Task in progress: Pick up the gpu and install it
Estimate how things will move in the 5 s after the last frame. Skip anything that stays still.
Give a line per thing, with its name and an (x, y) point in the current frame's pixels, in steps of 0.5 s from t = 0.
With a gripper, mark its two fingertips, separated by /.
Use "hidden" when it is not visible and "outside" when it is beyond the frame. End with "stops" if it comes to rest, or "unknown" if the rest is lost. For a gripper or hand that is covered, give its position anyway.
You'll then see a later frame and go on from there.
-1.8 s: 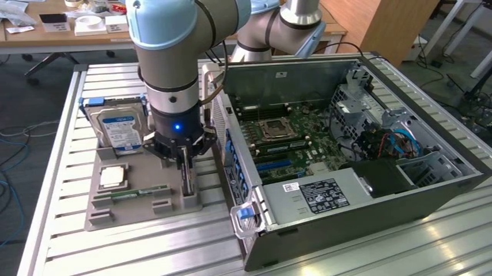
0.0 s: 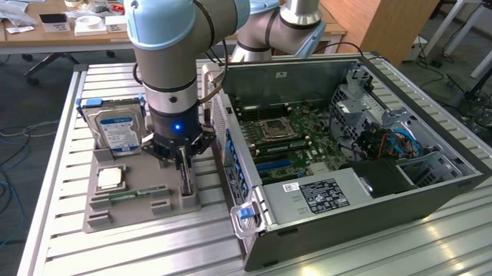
black graphics card: (184, 169) (184, 169) (184, 169) (184, 169) (184, 168) (184, 164) (184, 161) (183, 157) (183, 152) (182, 148) (182, 144)
gripper: (188, 165)/(179, 167) (188, 165)/(179, 167) (188, 165)/(179, 167) (188, 165)/(179, 167) (188, 164)/(179, 165) (187, 161)/(179, 163) (187, 157)/(178, 159) (186, 153)/(177, 154) (186, 149)/(177, 151) (186, 146)/(176, 147) (185, 142)/(176, 144)

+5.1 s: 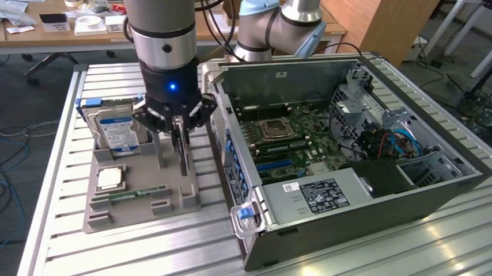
black graphics card: (181, 143) (181, 141) (181, 139) (181, 136) (181, 135) (180, 133) (180, 131) (180, 129) (179, 127) stops
gripper: (185, 142)/(176, 143) (185, 139)/(175, 140) (185, 137)/(175, 138) (185, 135)/(175, 137) (184, 134)/(175, 135) (184, 132)/(174, 133) (184, 130)/(174, 131) (184, 128)/(174, 130) (184, 127)/(174, 128) stops

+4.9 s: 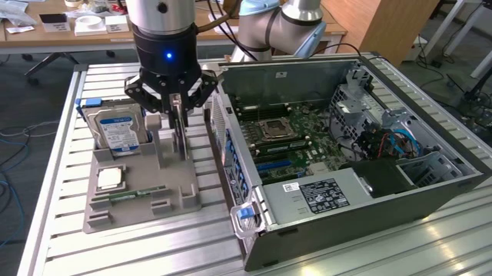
black graphics card: (179, 124) (179, 124) (179, 123) (179, 122) (179, 122) (179, 120) (178, 119) (178, 117) stops
gripper: (184, 124)/(173, 126) (184, 123)/(173, 124) (184, 123)/(173, 124) (184, 123)/(173, 124) (183, 122)/(173, 123) (183, 121)/(173, 122) (183, 119)/(173, 121) (183, 118)/(172, 119) stops

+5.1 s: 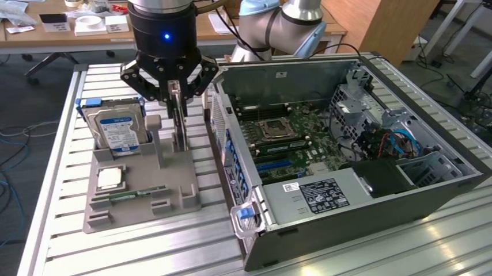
black graphics card: (178, 113) (178, 112) (178, 111) (178, 110) (178, 109) (178, 108) (178, 108) (177, 106) (177, 104) (177, 102) (177, 99)
gripper: (183, 114)/(172, 115) (183, 113)/(172, 115) (182, 112)/(172, 113) (182, 111)/(171, 112) (182, 110)/(171, 111) (182, 110)/(171, 111) (182, 110)/(171, 111) (182, 109)/(171, 110) (182, 106)/(171, 107) (182, 103)/(170, 104) (181, 99)/(170, 100)

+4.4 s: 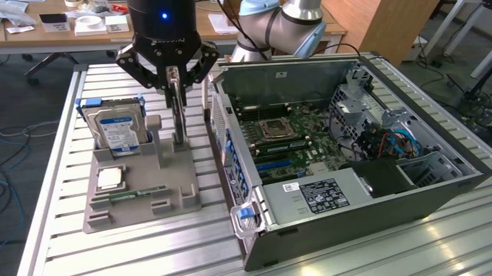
black graphics card: (177, 102) (177, 100) (176, 98) (176, 95) (176, 93) (178, 92) (184, 92) (189, 91) (194, 91) (196, 90) (198, 90)
gripper: (182, 104)/(171, 105) (181, 100)/(170, 101) (181, 97)/(170, 98) (181, 95)/(169, 96) (181, 95)/(169, 96) (182, 95)/(171, 96) (188, 94)/(176, 95) (193, 93)/(182, 94) (197, 93)/(185, 94) (199, 92)/(188, 93) (201, 92)/(190, 93)

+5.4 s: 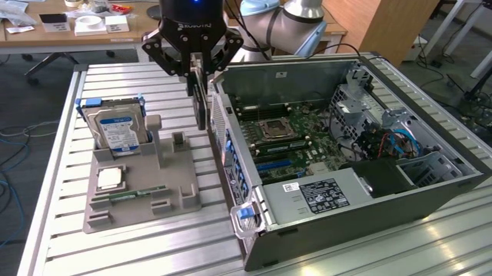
black graphics card: (199, 90) (202, 89) (206, 89) (211, 87) (216, 86) (221, 85) (228, 84) (233, 84) (239, 83) (244, 83) (250, 83)
gripper: (202, 92)/(191, 93) (205, 91)/(194, 92) (208, 90)/(197, 91) (212, 89)/(202, 90) (218, 88)/(207, 89) (223, 86)/(212, 87) (228, 85)/(217, 86) (233, 84)/(223, 85) (239, 83)/(229, 84) (244, 82)/(234, 83) (249, 81)/(239, 82)

